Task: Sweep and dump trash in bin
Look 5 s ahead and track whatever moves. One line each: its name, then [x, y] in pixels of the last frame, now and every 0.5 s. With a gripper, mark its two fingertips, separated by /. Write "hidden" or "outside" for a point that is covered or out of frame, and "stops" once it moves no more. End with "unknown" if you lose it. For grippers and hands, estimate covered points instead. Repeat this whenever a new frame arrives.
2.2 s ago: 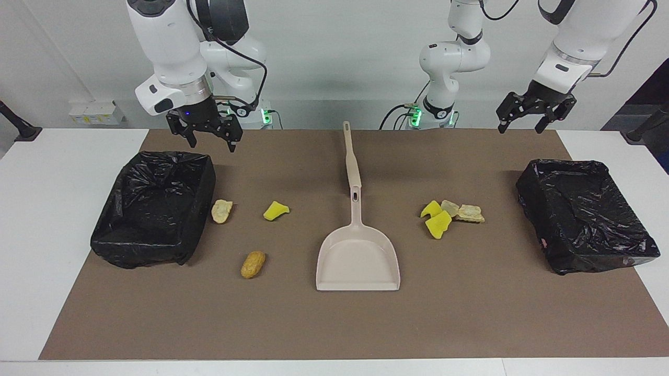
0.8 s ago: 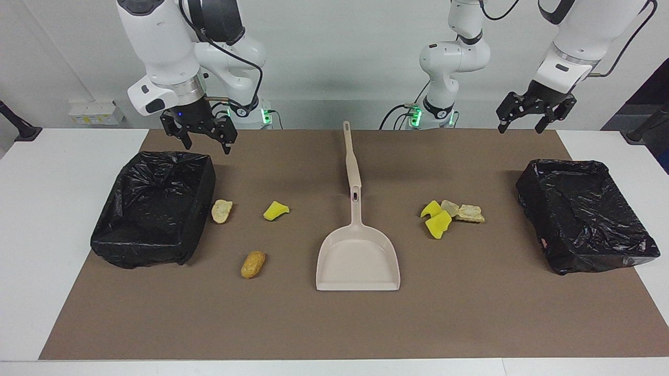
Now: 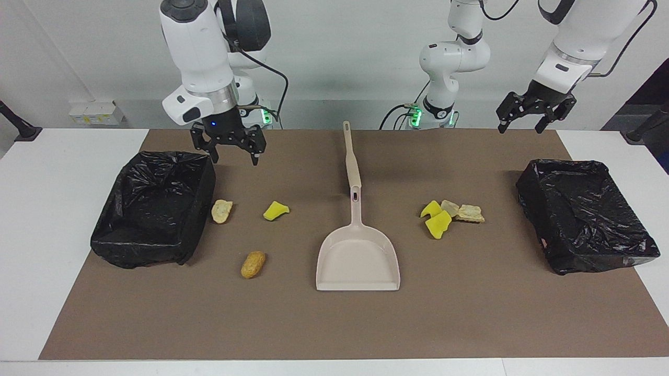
beige dustpan: [358, 254] [358, 254] [358, 254] [358, 254] [358, 254] [349, 255] [349, 263] [356, 267] [362, 262] [361, 252] [357, 240]
robot's left gripper: [503, 130]/[538, 130] [503, 130]/[538, 130] [503, 130]/[538, 130] [502, 130]/[536, 129] [493, 129]/[527, 128] [490, 127]/[523, 126] [454, 115]/[486, 118] [387, 121]/[415, 124] [340, 140]/[365, 141] [336, 145]/[359, 145] [344, 144]/[351, 144]
robot's right gripper: [218, 162]/[255, 164] [284, 190]/[319, 193] [335, 204]/[367, 206] [341, 214]/[371, 217] [338, 213]/[366, 216] [348, 215]/[359, 216] [342, 221]/[352, 221] [326, 234]/[336, 229] [322, 239]/[328, 231] [321, 243]/[324, 234] [318, 236]/[319, 227]

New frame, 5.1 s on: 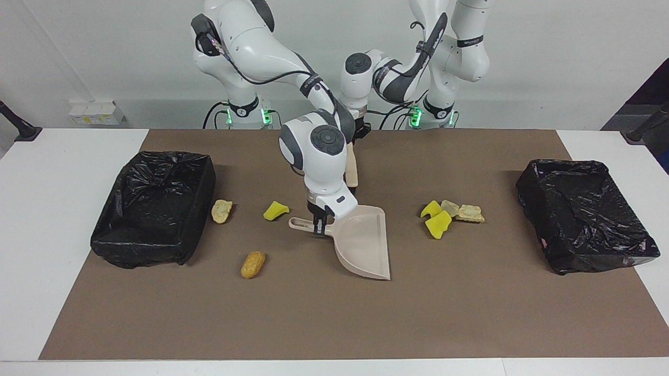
beige dustpan: [356, 239] [361, 232] [362, 228] [365, 224] [371, 220] [370, 220] [370, 220] [370, 220] [369, 221] [365, 221] [357, 218]
beige hand brush: [351, 162] [375, 163] [431, 165] [482, 171] [499, 190] [469, 193] [432, 195] [411, 194] [412, 190] [410, 172] [400, 172]
yellow sponge piece: [438, 225] [438, 225] [438, 225] [438, 225] [437, 225] [427, 223] [390, 215] [371, 210] [369, 212] [365, 213] [356, 209]
yellow sponge piece: [431, 209] [431, 209] [431, 209] [431, 209] [430, 209] [418, 208] [386, 202] [379, 201] [377, 203] [373, 203] [363, 199]
croissant piece: [451, 208] [451, 208] [451, 208] [451, 208] [450, 208] [439, 207] [407, 201] [395, 194] stops
pale bread wedge: [469, 214] [469, 214] [469, 214] [469, 214] [468, 214] [457, 215] [418, 219] [393, 221] [388, 222] [385, 224] [376, 219]
robot's left gripper: [345, 144]/[352, 144] [365, 140]/[372, 140] [420, 127]/[427, 126] [480, 148]/[487, 147] [488, 166]/[495, 166] [455, 171]/[462, 170] [415, 172]/[422, 171] [391, 171]/[397, 171] [400, 170]/[405, 167] [391, 151]/[397, 148] [382, 153]/[388, 150]
robot's right gripper: [318, 236]/[319, 226] [322, 234]/[321, 225] [323, 233]/[321, 224] [330, 227]/[328, 218] [335, 225]/[333, 216] [334, 225]/[332, 216] [334, 224]/[332, 216] [334, 224]/[332, 216] [334, 224]/[332, 216] [328, 226]/[326, 217] [323, 222]/[321, 213]

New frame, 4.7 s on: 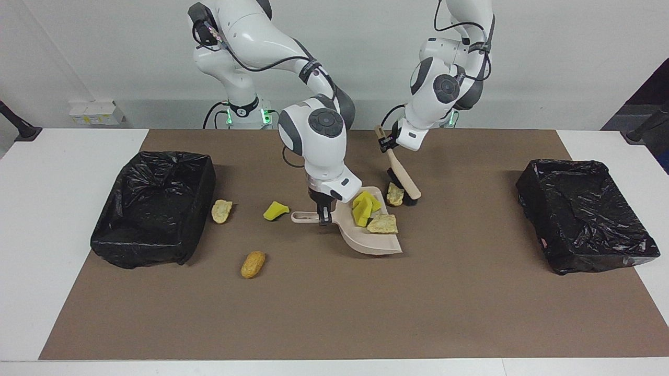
beige dustpan: [362, 221] [355, 215] [352, 212] [352, 212] [346, 214] [325, 214] [331, 209] [338, 211] [346, 212] [351, 217] [354, 221]
beige hand brush: [400, 172] [400, 172] [397, 181] [381, 185] [374, 184] [379, 181] [390, 182] [387, 185] [370, 183] [374, 180] [395, 170]
yellow sponge piece: [362, 213] [353, 206] [348, 204] [346, 203] [338, 203] [321, 201] [327, 197] [334, 200] [341, 201] [341, 207] [341, 210]
yellow sponge piece: [370, 203] [359, 198] [356, 195] [355, 195] [350, 196] [332, 193] [337, 190] [343, 193] [349, 193] [351, 199] [354, 203]
croissant piece: [395, 194] [394, 194] [389, 203] [373, 207] [367, 209] [372, 210] [376, 210] [376, 210] [361, 209] [365, 215] [368, 220]
pale bread wedge: [383, 225] [372, 215] [369, 212] [356, 217] [345, 221] [326, 222] [332, 218] [338, 221] [346, 221] [350, 227] [350, 232]
robot's left gripper: [383, 152]/[388, 150] [382, 153]/[388, 151] [380, 160]/[386, 159] [363, 165]/[370, 165] [359, 164]/[365, 164] [363, 157]/[370, 156] [372, 159]/[379, 157] [376, 165]/[382, 164] [356, 161]/[363, 161] [360, 159]/[366, 158] [386, 142]/[393, 141]
robot's right gripper: [323, 225]/[322, 216] [319, 221]/[316, 212] [316, 217]/[313, 209] [316, 217]/[313, 209] [313, 218]/[310, 210] [282, 220]/[280, 211] [296, 214]/[294, 205] [301, 219]/[299, 210] [310, 215]/[309, 207] [313, 220]/[312, 211] [316, 226]/[316, 217]

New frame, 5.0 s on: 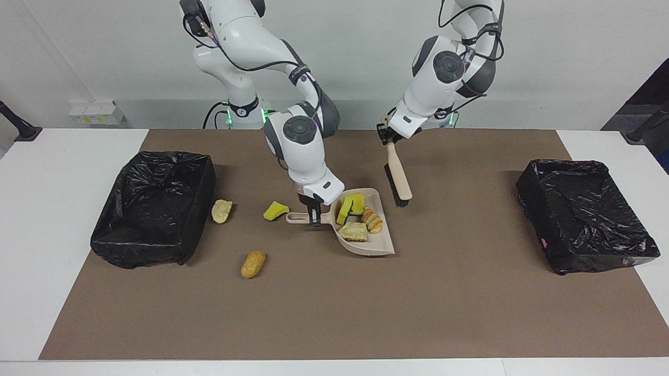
beige dustpan: [356, 221] [291, 212] [208, 203] [138, 199] [128, 201] [133, 201] [146, 191] [136, 180] [132, 168] [174, 182] [244, 221]
beige hand brush: [396, 170] [378, 160] [365, 158] stops
yellow sponge piece: [344, 211] [283, 200] [201, 189] [133, 183] [129, 189] [149, 187] [179, 186] [180, 185] [174, 187] hidden hidden
yellow sponge piece: [356, 204] [297, 192] [218, 183] [151, 180] [147, 184] [165, 185] [187, 180] [190, 181] [189, 183] hidden hidden
croissant piece: [371, 220] [311, 210] [230, 200] [158, 198] [152, 206] [165, 210] [172, 213] [173, 214] [160, 216] stops
pale bread wedge: [353, 232] [288, 223] [204, 214] [129, 208] [123, 212] [143, 214] [171, 209] [184, 207] [185, 207] hidden hidden
robot's left gripper: [384, 144]/[391, 143] [376, 127]/[383, 127] [356, 136]/[363, 136] [355, 141]/[361, 141] [352, 144]/[372, 143] [369, 154]/[394, 150] [415, 146]/[442, 144] [471, 140]/[500, 140] [498, 149]/[530, 148] [506, 153]/[540, 154] [507, 153]/[541, 153]
robot's right gripper: [317, 226]/[316, 217] [266, 219]/[266, 209] [163, 208]/[166, 198] [81, 191]/[86, 181] [74, 187]/[81, 178] [99, 179]/[104, 169] [122, 161]/[127, 152] [103, 150]/[109, 141] [93, 133]/[100, 124] [134, 147]/[142, 139] [226, 180]/[236, 175]

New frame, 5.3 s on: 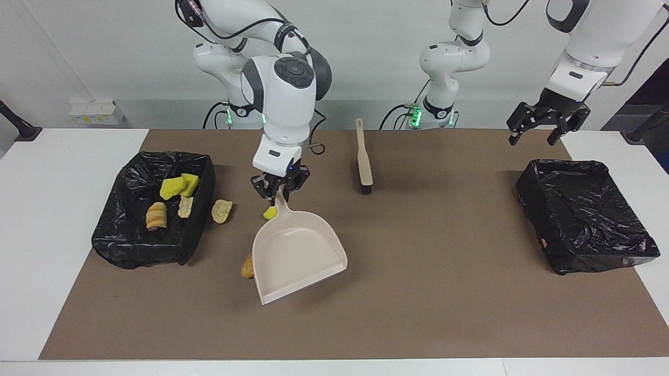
beige dustpan: [296, 251] [342, 263] [371, 271] [380, 269] stops
robot's right gripper: [272, 204]/[284, 201] [331, 216]/[343, 215] [362, 229]/[373, 228] [369, 228]/[379, 227] [368, 228]/[381, 227] [362, 210]/[386, 208] [349, 152]/[378, 152] [344, 132]/[368, 131] [350, 135]/[372, 134] [351, 141]/[368, 140] [358, 141]/[365, 141]

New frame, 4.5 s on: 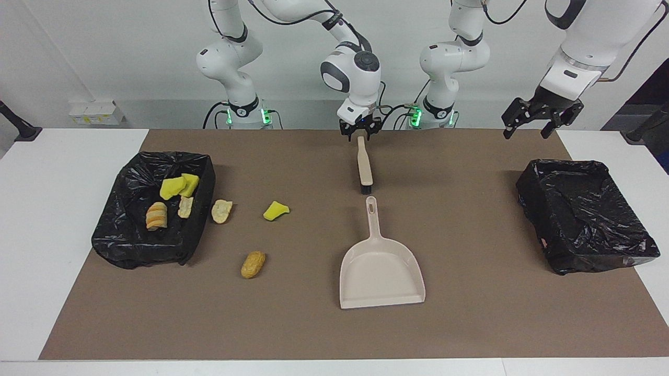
beige dustpan: [380, 267] [380, 267] [380, 267] [380, 267] [380, 267] [380, 267] [367, 268] [364, 263] [377, 241] [380, 223] [373, 212]
beige hand brush: [364, 161] [365, 161] [359, 162] [320, 164] [273, 172] [236, 183] [220, 190] [216, 194] [230, 197] [241, 199] [239, 202]
pale oval bread piece: [222, 211] [222, 211] [222, 211] [222, 211] [222, 211] [222, 211] [222, 211] [220, 210] [233, 209] [252, 211] [267, 213]
robot's left gripper: [509, 136]/[544, 135] [510, 142]/[546, 141] [508, 163]/[545, 163] [436, 188]/[471, 193] [366, 209]/[397, 217] [359, 211]/[388, 219] [365, 216]/[379, 219] [383, 217]/[392, 222] [422, 204]/[429, 212] [424, 194]/[428, 203] [416, 188]/[420, 197]
robot's right gripper: [351, 141]/[368, 140] [358, 141]/[365, 141] [359, 141]/[366, 141] [325, 134]/[332, 135] [277, 147]/[284, 149] [248, 153]/[256, 155] [225, 163]/[232, 166] [219, 167]/[226, 170] [227, 170]/[234, 173] [261, 171]/[268, 173] [244, 170]/[252, 173]

